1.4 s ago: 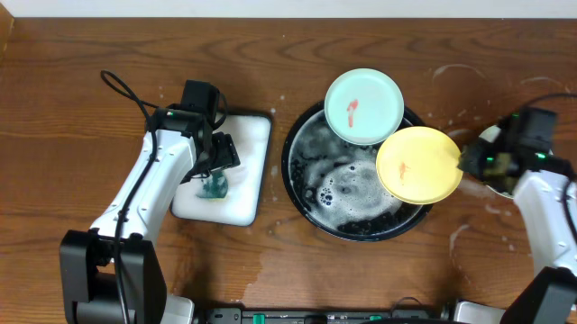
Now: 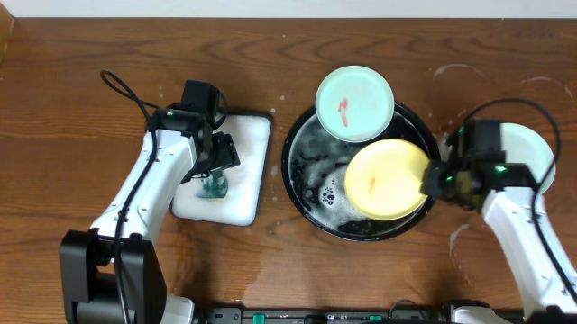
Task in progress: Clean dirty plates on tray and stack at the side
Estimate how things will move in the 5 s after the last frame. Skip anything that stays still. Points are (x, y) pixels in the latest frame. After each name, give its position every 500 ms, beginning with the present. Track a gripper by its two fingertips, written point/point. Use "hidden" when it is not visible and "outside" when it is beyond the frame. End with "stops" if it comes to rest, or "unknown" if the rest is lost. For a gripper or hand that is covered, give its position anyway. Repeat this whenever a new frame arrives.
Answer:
yellow plate: (388, 179) (373, 180) (358, 181) stops
green and yellow sponge: (213, 185) (213, 185) (213, 185) (213, 185) (213, 185) (214, 184) (218, 186) (219, 187) (221, 181) (224, 179) (280, 171)
robot's left gripper: (193, 173)/(227, 161) (193, 173)/(227, 161) (193, 172)/(227, 160) (201, 179)/(235, 166) (198, 172)/(225, 163) (213, 174)/(217, 172) (211, 173)/(224, 169) (215, 180)/(225, 177) (223, 172)/(226, 171) (223, 174)/(226, 173) (275, 140)/(278, 139)
robot's right gripper: (428, 184)/(428, 184) (391, 181)/(400, 182) (390, 166)/(400, 166) (391, 173)/(391, 173) stops

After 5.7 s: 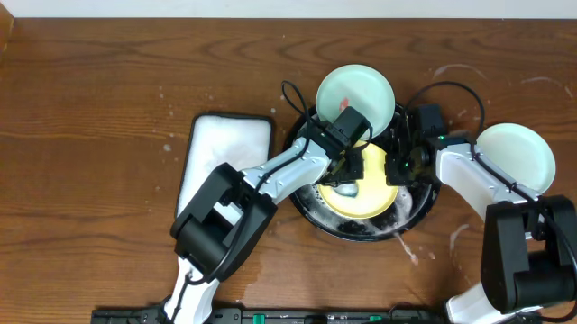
yellow plate: (358, 179) (356, 177) (353, 175) (353, 175) (353, 175) (352, 171) (351, 169) (350, 170) (350, 171) (351, 180) (352, 178)
mint green plate: (355, 103) (360, 101) (366, 100) (367, 100) (366, 100) (372, 99) (377, 98) stops
green and yellow sponge: (344, 186) (339, 182) (333, 178) (350, 182) (341, 183) (330, 172) (329, 168) (325, 172) (321, 176) (281, 154) (226, 165)
robot's left gripper: (349, 177)/(352, 176) (364, 181)/(367, 181) (324, 173)/(328, 173) (357, 164)/(360, 163) (356, 186)/(359, 185) (322, 159)/(325, 158) (354, 158)/(357, 157) (344, 183)/(347, 182) (316, 164)/(319, 164) (275, 136)/(279, 135) (223, 155)/(226, 154)

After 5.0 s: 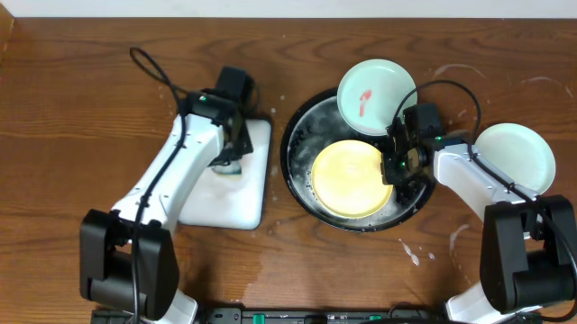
yellow plate: (352, 178) (356, 159) (360, 153) (364, 146) (366, 143) (370, 145) stops
green and yellow sponge: (226, 165) (224, 189) stops
robot's left gripper: (223, 155)/(226, 154) (207, 173)/(240, 164) stops
robot's right gripper: (389, 172)/(389, 172) (398, 149)/(398, 149) (411, 136)/(411, 136) (394, 137)/(394, 137) stops

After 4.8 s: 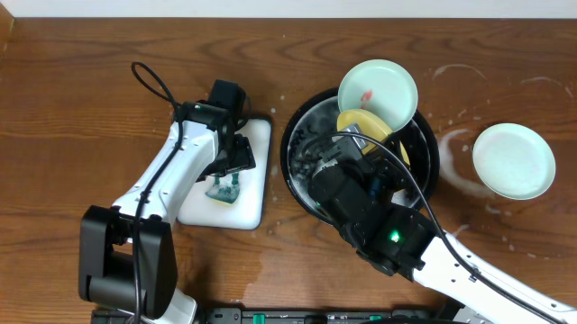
yellow plate: (373, 144) (373, 143) (375, 142) (375, 144) (481, 123) (499, 143) (514, 159) stops
mint green plate: (378, 97) (378, 97) (378, 97) (378, 97) (378, 97) (378, 97) (378, 97) (378, 97) (378, 97) (378, 110) (372, 139)
robot's right gripper: (394, 137)/(394, 137) (394, 137)/(394, 137) (397, 136)/(397, 136) (416, 133)/(416, 133) (525, 147)/(525, 147) (559, 193)/(559, 193) (500, 120)/(512, 129) (402, 89)/(431, 86) (406, 106)/(422, 106) (415, 118)/(415, 118) (406, 165)/(407, 165)

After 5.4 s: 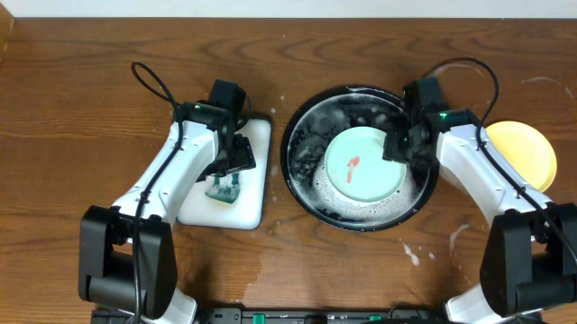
green and yellow sponge: (224, 189) (224, 189) (224, 189) (224, 189) (224, 189) (223, 189) (223, 190) (223, 188) (225, 180) (250, 171) (325, 170)
rectangular tray of white foam: (225, 171) (225, 171) (225, 171) (225, 171) (225, 171) (225, 171) (225, 173) (225, 176) (225, 184) stops
robot's left gripper: (207, 173)/(241, 164) (207, 173)/(241, 164) (207, 173)/(241, 164) (208, 170)/(242, 160) (208, 189)/(243, 180) (212, 171)/(245, 164) (224, 173)/(234, 171) (223, 184)/(226, 184) (224, 168)/(226, 167) (259, 140)/(262, 140) (336, 160)/(338, 160)
robot's right gripper: (386, 148)/(406, 152) (390, 164)/(403, 161) (385, 160)/(400, 157) (408, 154)/(420, 153) (406, 167)/(406, 167) stops

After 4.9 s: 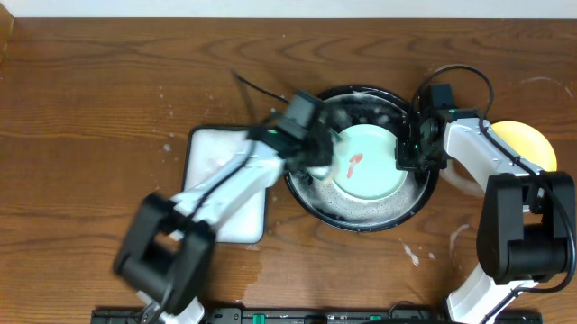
green and yellow sponge: (319, 168) (351, 175) (359, 169) (355, 170) (356, 171) (364, 171) (371, 183) (348, 174) (340, 171) (348, 174) (356, 178)
robot's left gripper: (326, 154)/(329, 154) (357, 161)/(359, 161) (365, 153)/(367, 153) (375, 157)/(377, 157) (334, 152)/(337, 151) (366, 153)/(368, 153) (379, 175)/(382, 175) (331, 152)/(333, 151) (350, 141)/(352, 140) (381, 158)/(383, 158) (364, 165)/(366, 165)

